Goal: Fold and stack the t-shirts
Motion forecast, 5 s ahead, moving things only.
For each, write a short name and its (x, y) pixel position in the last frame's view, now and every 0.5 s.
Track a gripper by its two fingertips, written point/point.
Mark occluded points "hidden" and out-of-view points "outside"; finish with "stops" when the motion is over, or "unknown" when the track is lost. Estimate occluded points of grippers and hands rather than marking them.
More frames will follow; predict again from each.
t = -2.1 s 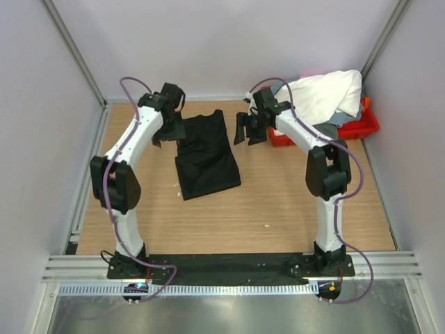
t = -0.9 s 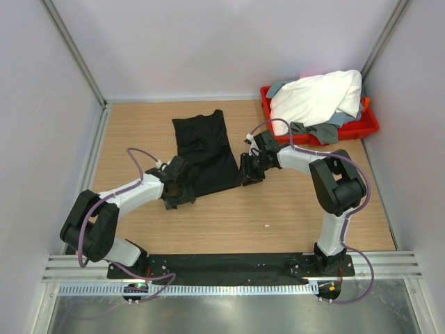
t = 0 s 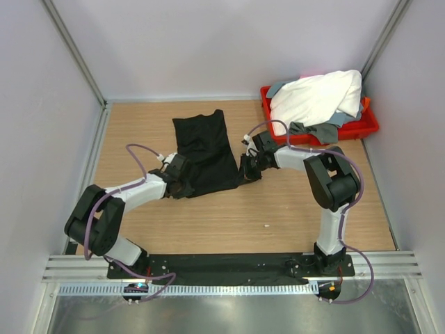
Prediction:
black t-shirt: (207, 155) (209, 169) (213, 180) (215, 177) (216, 178) (216, 187) (216, 180) (215, 174) (214, 167) stops
robot's left gripper: (187, 194)/(188, 193) (190, 204)/(191, 204) (183, 221)/(184, 221) (191, 188)/(191, 188) (188, 189)/(188, 189) (185, 219)/(186, 219) (190, 196)/(190, 196) (186, 170)/(186, 170) (181, 136)/(197, 132) (173, 153)/(190, 148) (183, 159)/(197, 154)
robot's right gripper: (236, 185)/(236, 185) (238, 202)/(238, 202) (248, 213)/(248, 213) (241, 174)/(241, 174) (247, 182)/(247, 182) (252, 214)/(253, 214) (246, 185)/(246, 185) (245, 166)/(245, 166) (230, 128)/(246, 131) (242, 146)/(259, 150) (249, 156)/(266, 159)

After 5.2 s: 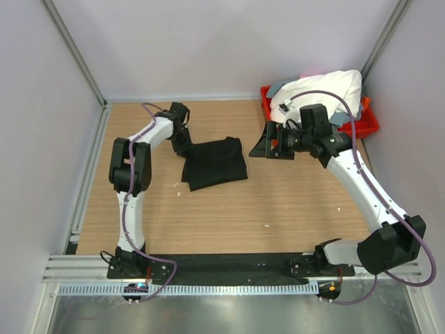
black t-shirt: (214, 164) (183, 145) (155, 132) (154, 131) (155, 132) (149, 127) (134, 125) (127, 125) (127, 125) (126, 124) (125, 123)
robot's left gripper: (189, 158)/(193, 156) (170, 138)/(171, 138) (120, 118)/(141, 115) (155, 123)/(174, 114) (155, 142)/(170, 131) (145, 135)/(164, 131) (118, 133)/(139, 130) (117, 132)/(138, 124) (127, 164)/(143, 153) (123, 154)/(137, 145) (121, 144)/(135, 137)
robot's right gripper: (250, 154)/(267, 156) (252, 162)/(268, 164) (252, 172)/(268, 174) (252, 169)/(268, 172) (254, 172)/(270, 173) (254, 175)/(269, 176) (252, 179)/(267, 180) stops

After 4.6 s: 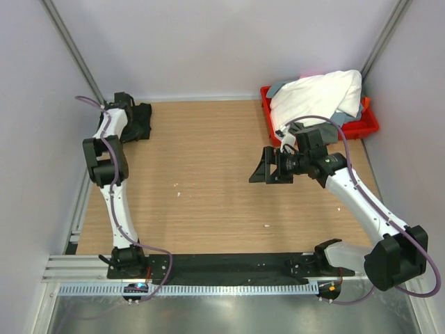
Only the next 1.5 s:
robot's left gripper: (123, 149)/(136, 140) (121, 144)/(136, 136) (137, 125)/(161, 118) (137, 183)/(162, 179)
robot's right gripper: (250, 180)/(266, 181) (249, 181)/(265, 182) (253, 177)/(271, 178) (261, 169)/(278, 169)

